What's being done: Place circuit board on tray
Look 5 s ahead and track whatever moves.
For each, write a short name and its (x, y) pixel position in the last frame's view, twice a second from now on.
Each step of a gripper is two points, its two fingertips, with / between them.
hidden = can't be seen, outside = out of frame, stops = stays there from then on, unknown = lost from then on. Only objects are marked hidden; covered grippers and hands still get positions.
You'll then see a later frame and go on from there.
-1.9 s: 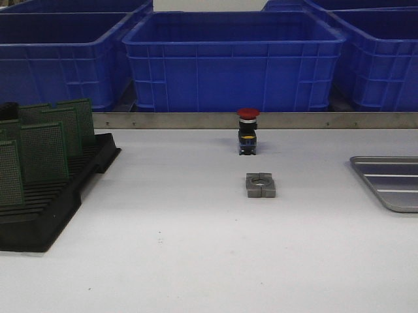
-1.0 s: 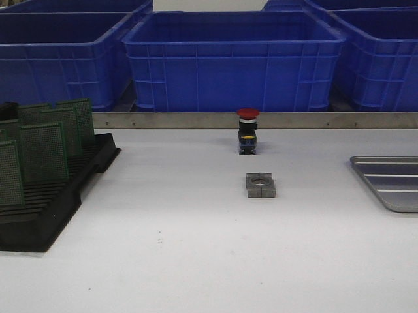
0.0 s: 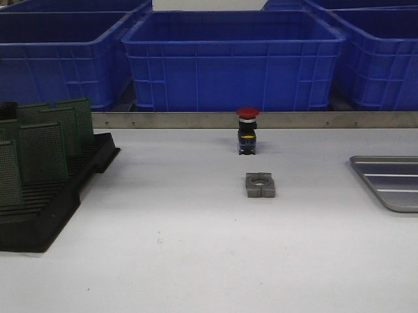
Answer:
green perforated circuit board: (1, 150) (1, 150) (1, 150) (1, 129) (28, 62) (139, 33) (190, 49) (221, 58) stops
robot's left gripper: outside outside outside outside outside (130, 25)/(130, 25) (199, 53)/(199, 53) stops
robot's right gripper: outside outside outside outside outside outside outside outside (384, 44)/(405, 50) (261, 72)/(272, 63) (241, 78)/(243, 76)

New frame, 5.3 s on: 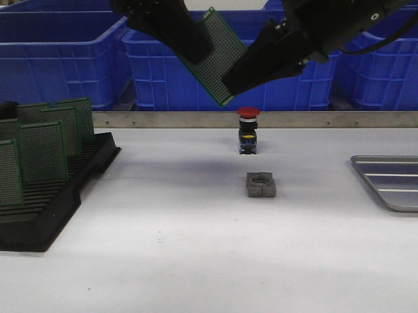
green perforated circuit board: (217, 57) (289, 67) (327, 107) (365, 147) (396, 179) stops
green perforated circuit board: (5, 145) (5, 145) (5, 145) (5, 145) (5, 145) (5, 145) (5, 144) (5, 122) (27, 76) (123, 55) (219, 34)
robot's left gripper: (201, 49)/(201, 51) (167, 23)/(169, 26) (164, 21)/(167, 24) (138, 24)/(140, 29) (17, 51)/(12, 66) (4, 105)/outside (6, 129)/(4, 133) (9, 109)/(8, 110) outside (95, 2)/(95, 2) (208, 9)/(208, 9)
robot's right gripper: (239, 79)/(239, 78) (313, 86)/(313, 86) (406, 154)/(407, 154) (414, 166)/outside (415, 141)/outside (415, 140)/outside (415, 140)/outside (414, 140)/outside (412, 140)/outside (363, 96)/(379, 94) (289, 80)/(293, 67)

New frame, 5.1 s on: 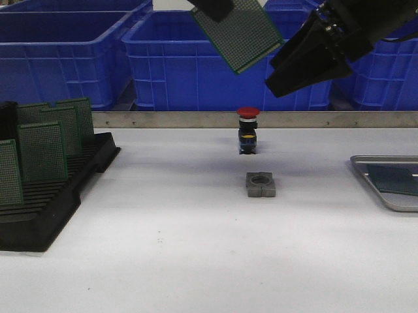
green perforated circuit board: (238, 30) (242, 34) (247, 38) (334, 46) (403, 159) (417, 180) stops
robot's left gripper: (224, 9)/(224, 9) (240, 19)/(240, 20) (242, 15)/(241, 23) outside outside outside outside outside outside outside outside
robot's right gripper: (281, 81)/(285, 67) (263, 72)/(264, 69) (260, 71)/(261, 71) (340, 77)/(340, 78) outside outside outside outside outside outside outside

